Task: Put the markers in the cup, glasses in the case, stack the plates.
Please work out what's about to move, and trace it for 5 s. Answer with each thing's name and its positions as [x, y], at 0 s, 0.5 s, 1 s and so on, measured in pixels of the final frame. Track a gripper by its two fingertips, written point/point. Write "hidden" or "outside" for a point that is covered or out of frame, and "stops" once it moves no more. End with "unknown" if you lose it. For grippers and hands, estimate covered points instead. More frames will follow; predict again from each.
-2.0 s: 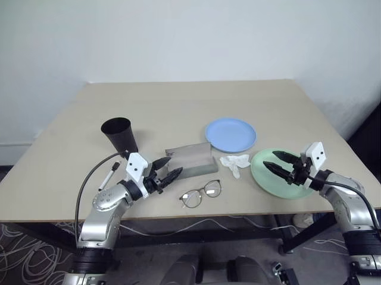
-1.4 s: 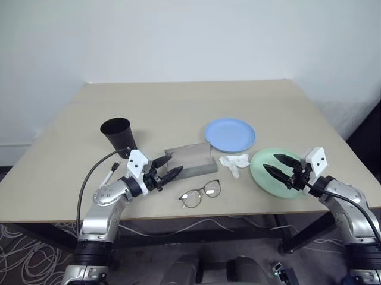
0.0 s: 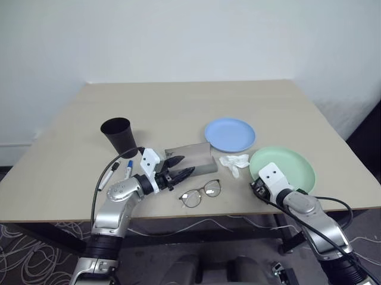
green plate: [283, 172] [285, 171] [296, 154] [249, 115] [238, 134] [227, 134] stops
crumpled white tissue: [233, 163] [233, 163] [233, 163] [233, 163] [233, 163] [233, 163] [233, 163] [230, 163] [226, 149] [230, 140] [232, 140]
left gripper: [185, 156]/[195, 167] [185, 156]/[195, 167] [185, 156]/[195, 167] [187, 151]/[197, 162] [183, 154]/[195, 165] [183, 153]/[195, 164] [185, 153]/[195, 164] [185, 153]/[195, 164] [184, 153]/[195, 163] [184, 152]/[195, 163] [188, 164]/[196, 176]
right gripper: [267, 177]/[260, 185] [269, 179]/[266, 183] [277, 164]/[274, 168] [236, 130]/[233, 134] [226, 133]/[221, 144] [235, 116]/[228, 128] [238, 151]/[232, 163] [239, 159]/[233, 163] [238, 144]/[235, 148] [238, 136]/[236, 139] [239, 146]/[235, 154]

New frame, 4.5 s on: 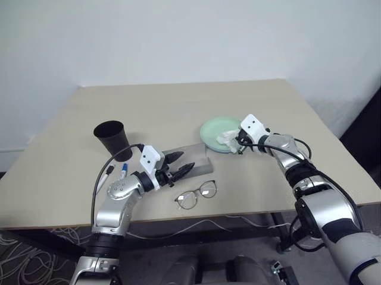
eyeglasses: [199, 194] [199, 194] [199, 194] [199, 194] [200, 194] [202, 193] [202, 173] [196, 158] [195, 160] [193, 162] [192, 166]
left gripper: [184, 152]/[195, 163] [188, 164]/[196, 176] [192, 175]/[196, 190] [196, 182]/[196, 197] [202, 186]/[201, 198] [203, 187]/[202, 190] [202, 168]/[202, 171] [197, 154]/[196, 156] [196, 158]/[195, 160] [194, 162]/[193, 164] [197, 150]/[197, 158]
right gripper: [238, 136]/[236, 139] [239, 146]/[235, 154] [240, 156]/[235, 169] [236, 163]/[231, 177] [235, 166]/[229, 180] [236, 165]/[231, 179] [240, 162]/[234, 175] [242, 160]/[235, 174] [241, 161]/[235, 175] stops

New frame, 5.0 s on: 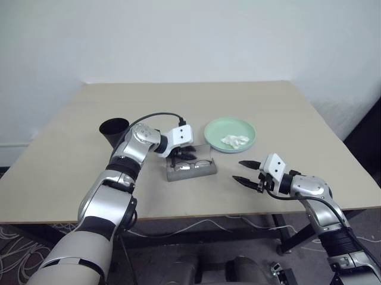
blue-capped marker: hidden hidden hidden hidden hidden hidden hidden [129, 176] [138, 153] [134, 104] hidden
left gripper: [197, 150]/[197, 158] [187, 132]/[190, 138] [190, 158]/[191, 161] [160, 158]/[169, 162] [130, 157]/[147, 162] [117, 160]/[138, 164] [118, 166]/[138, 169] [128, 168]/[137, 169] [139, 142]/[145, 142] [132, 88]/[141, 90] [120, 87]/[138, 91]
right gripper: [238, 162]/[232, 176] [235, 159]/[228, 173] [235, 153]/[229, 168] [232, 154]/[226, 170] [230, 156]/[224, 171] [229, 157]/[224, 172] [230, 160]/[225, 175] [231, 160]/[225, 174] [231, 158]/[225, 173] stops

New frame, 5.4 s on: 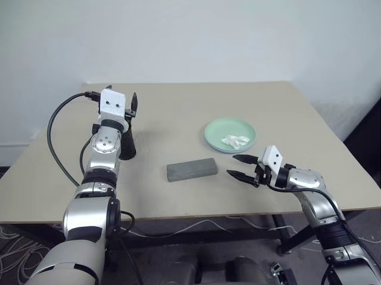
black-capped marker: hidden hidden [107, 178] [107, 178] [107, 178] [107, 178] [124, 176] [136, 158] [125, 138] [114, 119] hidden
left gripper: [111, 85]/[135, 92] [122, 83]/[145, 91] [123, 126]/[146, 135] [109, 157]/[130, 164] [97, 162]/[117, 164] [110, 164]/[122, 168] [135, 164]/[141, 167] [149, 144]/[153, 146] [132, 121]/[137, 123] [116, 98]/[121, 100] [106, 89]/[124, 93]
right gripper: [232, 156]/[226, 170] [232, 156]/[226, 170] [229, 153]/[223, 168] [226, 152]/[221, 168] [224, 154]/[220, 170] [226, 156]/[221, 171] [226, 156]/[221, 171] [226, 153]/[221, 168] [226, 151]/[221, 165] [226, 148]/[220, 163] [226, 145]/[220, 160]

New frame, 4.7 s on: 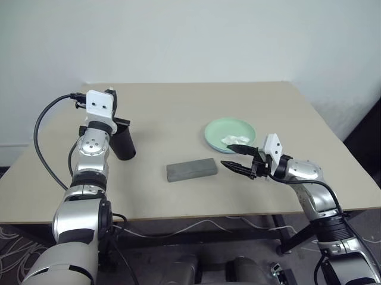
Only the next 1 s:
left gripper: [109, 89]/[115, 91] [104, 88]/[128, 94] [128, 109]/[151, 119]

